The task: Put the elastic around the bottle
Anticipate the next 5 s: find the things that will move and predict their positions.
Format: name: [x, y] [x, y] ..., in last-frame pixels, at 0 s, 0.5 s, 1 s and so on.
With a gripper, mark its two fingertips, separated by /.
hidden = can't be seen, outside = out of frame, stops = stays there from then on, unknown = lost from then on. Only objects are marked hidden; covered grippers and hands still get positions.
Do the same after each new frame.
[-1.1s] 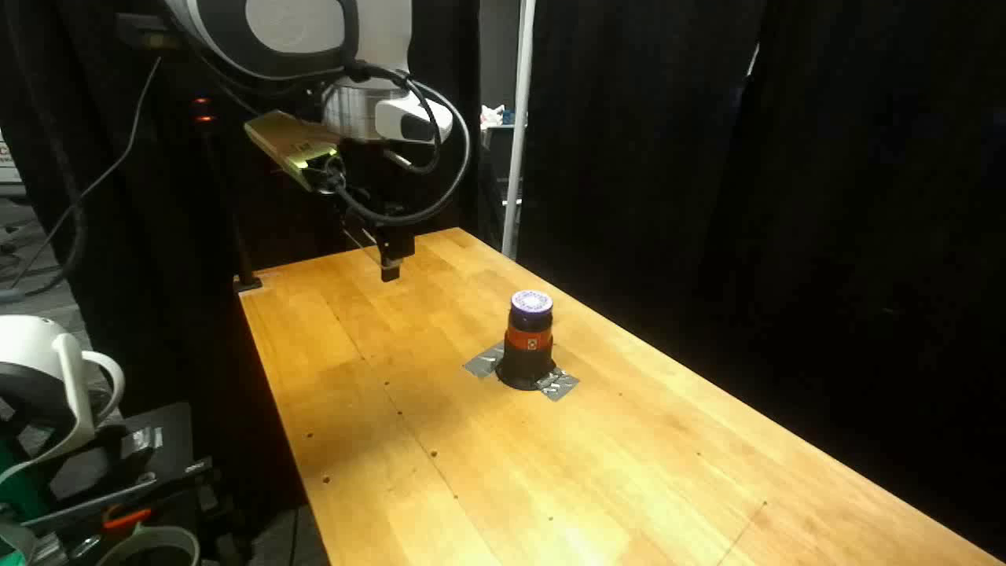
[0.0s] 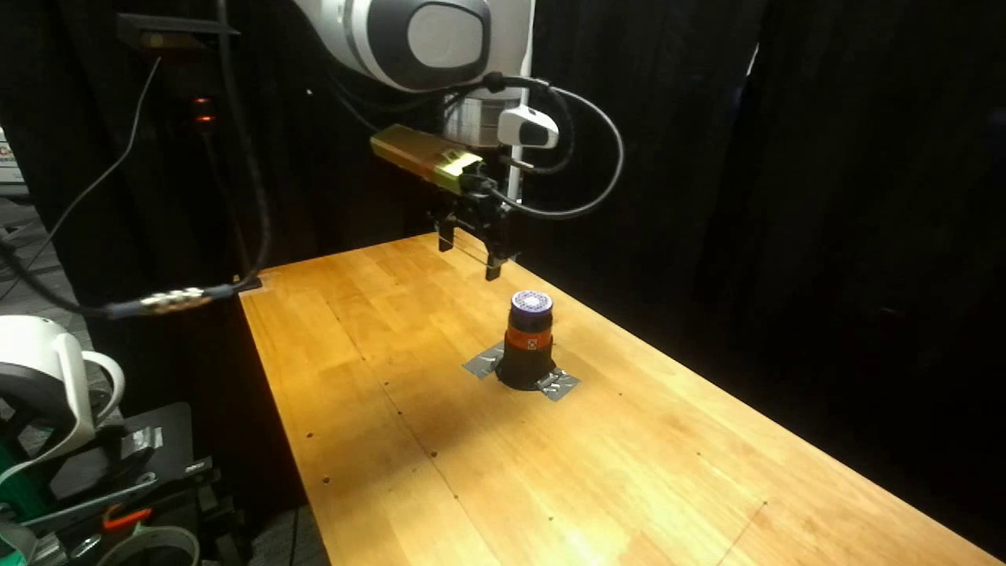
thin elastic band: [468, 252] [502, 265] [537, 278] [550, 292] [538, 304] [528, 310] [523, 310] [512, 313] [494, 320] stops
gripper: [490, 277]/[446, 251] [538, 299]/[493, 272] [567, 303]/[523, 278] [570, 315]/[528, 290] [556, 331]/[515, 304] [546, 334]/[505, 308] [543, 331]/[503, 307] [526, 333]/[489, 308] [473, 344]/[440, 316] [472, 353]/[444, 335] [483, 345]/[475, 343]

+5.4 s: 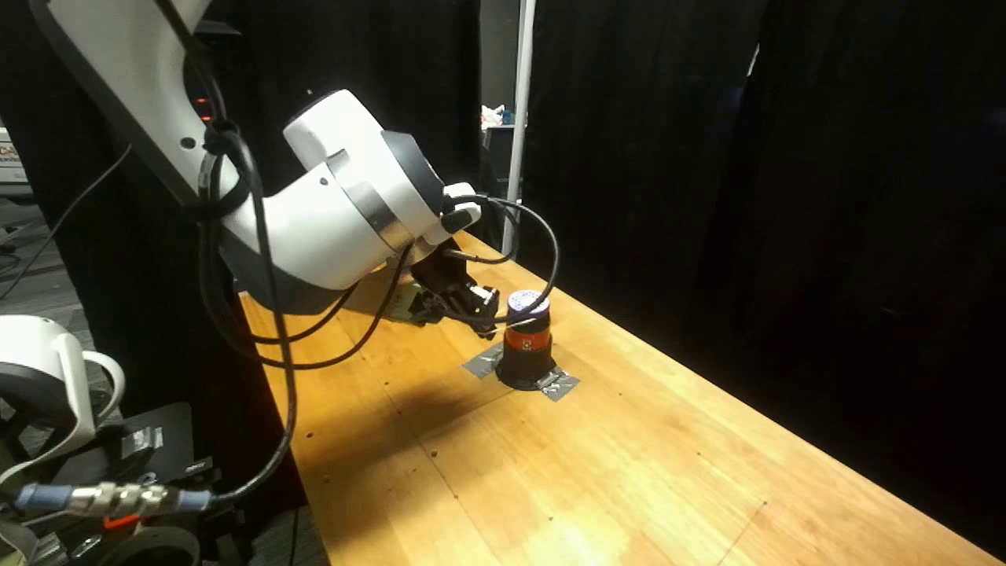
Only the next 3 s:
thin elastic band: [501, 318] [504, 316] [506, 314] [510, 313] [531, 311] stops
gripper: [490, 333]/[483, 332] [477, 322]/[471, 321] [472, 332]/[466, 334] [475, 312]/[472, 313] [479, 311]/[476, 312] [482, 299]/[467, 302] [493, 297]/[463, 299]

